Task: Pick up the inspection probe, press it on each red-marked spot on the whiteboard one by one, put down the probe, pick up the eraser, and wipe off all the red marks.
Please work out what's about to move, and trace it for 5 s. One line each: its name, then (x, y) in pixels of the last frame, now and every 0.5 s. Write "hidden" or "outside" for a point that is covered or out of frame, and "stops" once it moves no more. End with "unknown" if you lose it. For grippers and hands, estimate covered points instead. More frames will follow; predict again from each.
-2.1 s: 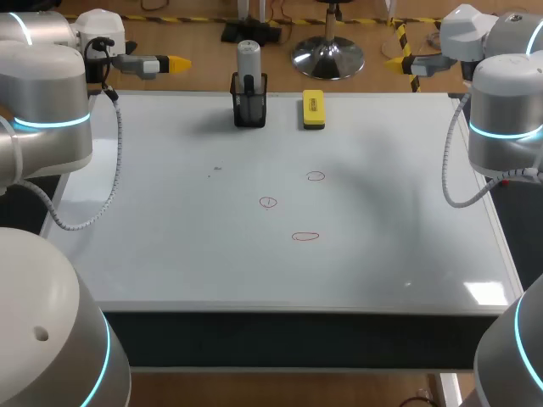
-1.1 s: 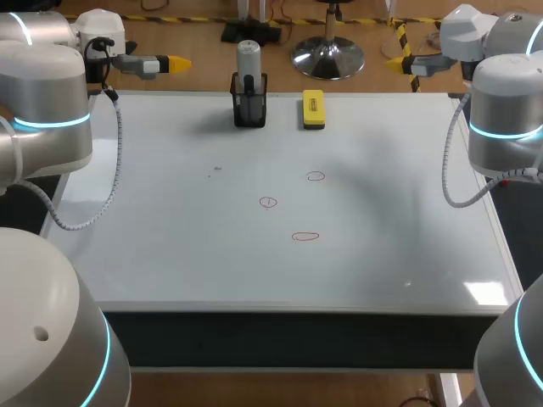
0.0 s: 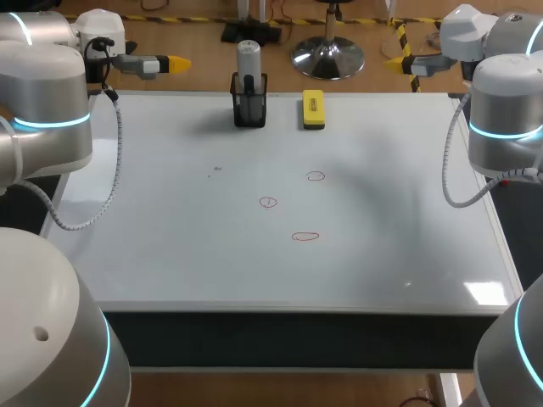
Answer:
robot's left gripper: (160, 53) (160, 53) (162, 52) (172, 37) (190, 29) (214, 35) (222, 44) (231, 52) (250, 59) (262, 60) (263, 63)

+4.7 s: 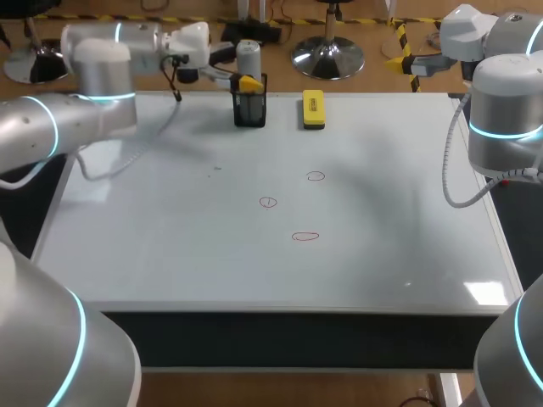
grey inspection probe: (249, 82) (249, 82) (250, 83) (250, 83) (250, 78) (247, 64) (243, 49) (233, 39) (207, 44) (192, 60) (177, 76)
robot's left gripper: (262, 62) (264, 63) (261, 63) (261, 63) (260, 58) (259, 44) (256, 26) (243, 9) (214, 18) (186, 42) (176, 59)

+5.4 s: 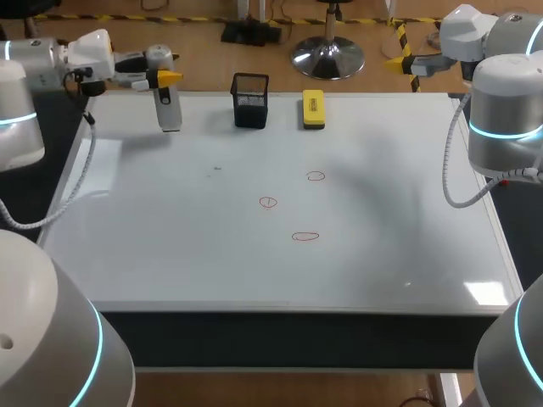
robot's right gripper: (411, 46) (411, 46) (411, 49) (390, 43) (363, 48) (354, 62) (346, 71) (334, 75) (326, 81) (318, 91) (315, 100)

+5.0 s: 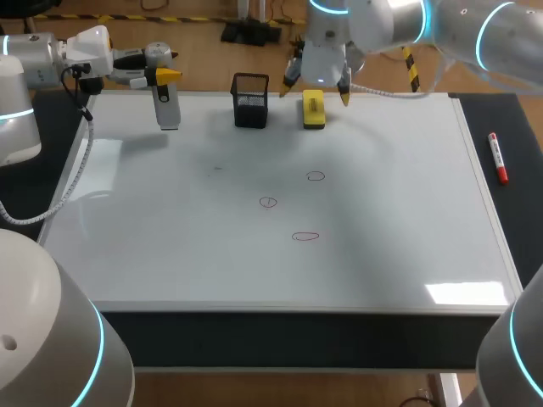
yellow whiteboard eraser: (314, 109) (315, 110) (317, 110) (319, 109) (325, 93) (342, 79) (368, 73) (391, 78) (399, 78) stops
robot's right gripper: (315, 100) (316, 107) (318, 110) (319, 108) (323, 89) (341, 78) (372, 70) (397, 74) (405, 75) stops

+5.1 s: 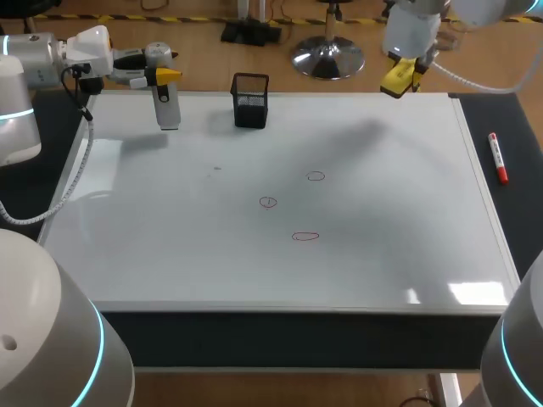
grey inspection probe: (164, 86) (172, 89) (192, 107) (216, 128) (237, 143) (254, 155) (262, 161) (265, 163) (267, 164) (267, 164) (258, 145)
robot's left gripper: (172, 62) (176, 61) (199, 80) (227, 106) (247, 124) (269, 133) (278, 141) (280, 142) (280, 143) (279, 143) (272, 124)

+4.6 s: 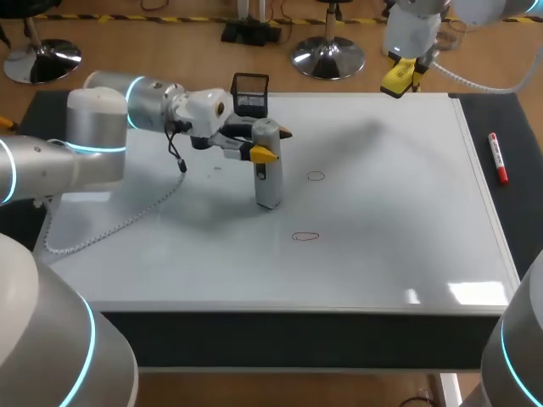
grey inspection probe: (267, 164) (255, 141) (211, 110) (172, 83) (166, 80) (161, 77) stops
yellow whiteboard eraser: (400, 77) (400, 77) (400, 77) (400, 77) (400, 77) (394, 79) (363, 91) (317, 122) (288, 158) (261, 187) (252, 192)
robot's left gripper: (279, 142) (266, 119) (220, 86) (182, 61) (169, 52) stops
robot's right gripper: (405, 75) (405, 75) (405, 75) (405, 75) (405, 75) (405, 75) (371, 84) (318, 114) (280, 155) (264, 184) (253, 188)

